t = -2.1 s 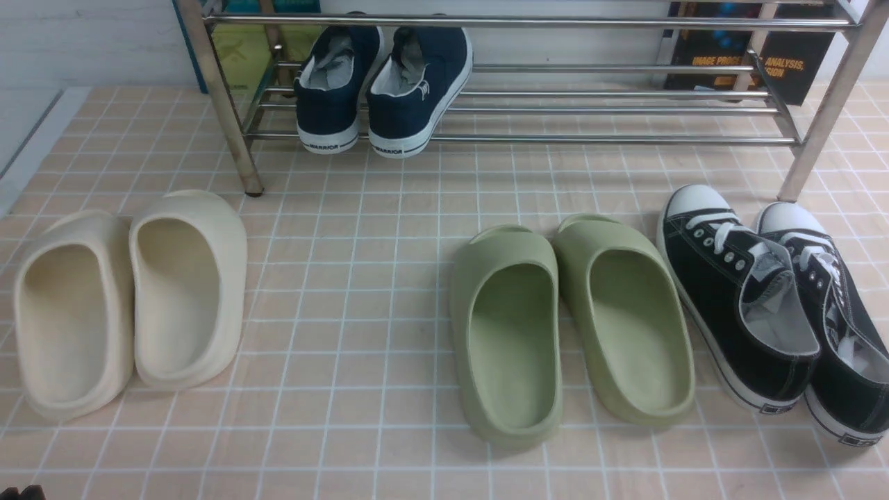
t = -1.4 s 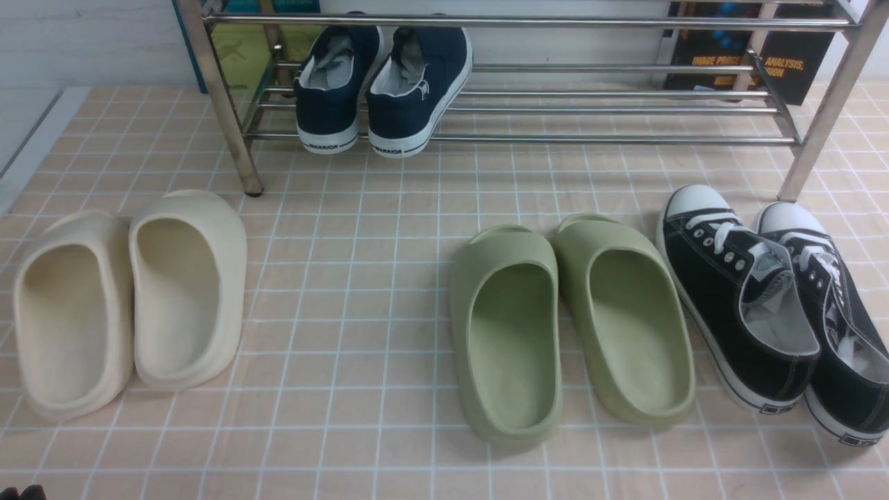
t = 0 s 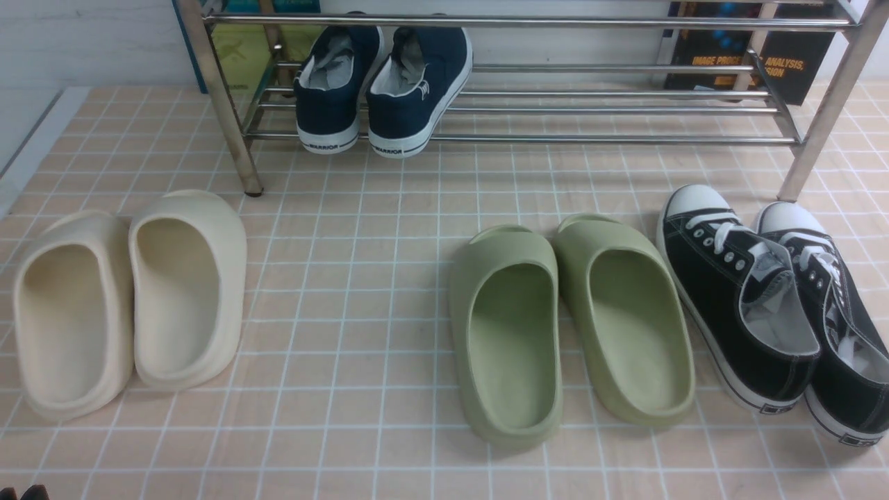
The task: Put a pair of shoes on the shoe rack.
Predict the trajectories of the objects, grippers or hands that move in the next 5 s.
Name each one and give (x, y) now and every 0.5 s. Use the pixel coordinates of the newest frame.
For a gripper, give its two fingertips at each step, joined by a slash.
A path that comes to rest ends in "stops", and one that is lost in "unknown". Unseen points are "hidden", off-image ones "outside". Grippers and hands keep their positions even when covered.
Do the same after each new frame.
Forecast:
black canvas sneaker: (738, 297) (738, 297) (738, 297) (738, 297) (738, 297) (737, 297) (740, 246) (731, 155) (677, 113) (640, 98) (633, 103)
robot's right gripper: outside outside outside outside (804, 346)/(810, 343) (737, 364)/(775, 345) (762, 305)/(765, 304) (723, 218)/(725, 217) (659, 155)/(661, 154) (630, 147)/(633, 145) (628, 121)/(668, 105)

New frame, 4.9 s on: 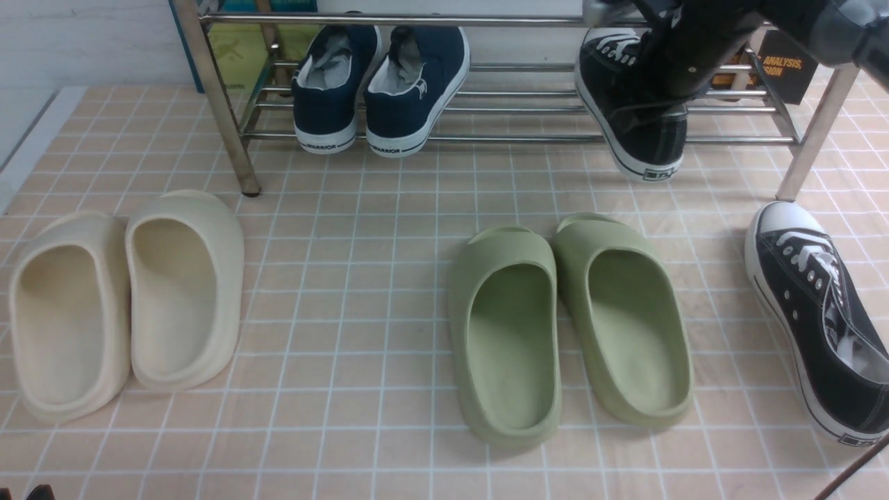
black canvas sneaker: (822, 322) (822, 322) (822, 322) (814, 278) (803, 222) (793, 167) (739, 118) (706, 90) (707, 90) (712, 89) (715, 89)
robot's right gripper: (618, 126)/(645, 113) (707, 83)/(745, 69) (830, 329)/(871, 313) (800, 381)/(839, 363) (838, 364)/(841, 363) (807, 234)/(810, 233) (733, 175)/(735, 173) (689, 131)/(692, 129) (703, 140)/(748, 116) (731, 118)/(756, 110) outside

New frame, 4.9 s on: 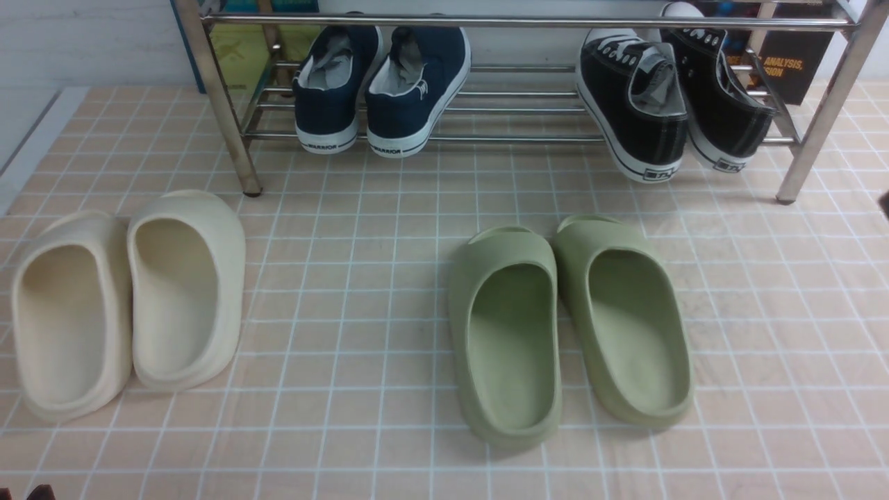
robot's right gripper: (882, 211)/(882, 211) outside outside outside outside outside stops

